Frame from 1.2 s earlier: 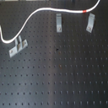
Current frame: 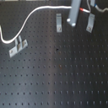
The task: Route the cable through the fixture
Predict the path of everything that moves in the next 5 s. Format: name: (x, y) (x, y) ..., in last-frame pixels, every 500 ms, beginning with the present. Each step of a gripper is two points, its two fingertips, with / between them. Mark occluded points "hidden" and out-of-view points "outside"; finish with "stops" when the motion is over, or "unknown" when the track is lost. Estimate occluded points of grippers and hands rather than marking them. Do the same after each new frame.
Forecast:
robot gripper: (93, 6)/(94, 5) (89, 11)/(91, 10) (91, 11)/(93, 10) (94, 10)/(96, 10) (94, 10)/(96, 10) (92, 12)/(94, 11) (90, 13)/(93, 12) (89, 13)/(91, 13) (88, 13)/(90, 13) (85, 14)/(87, 14) (83, 16)/(85, 16)

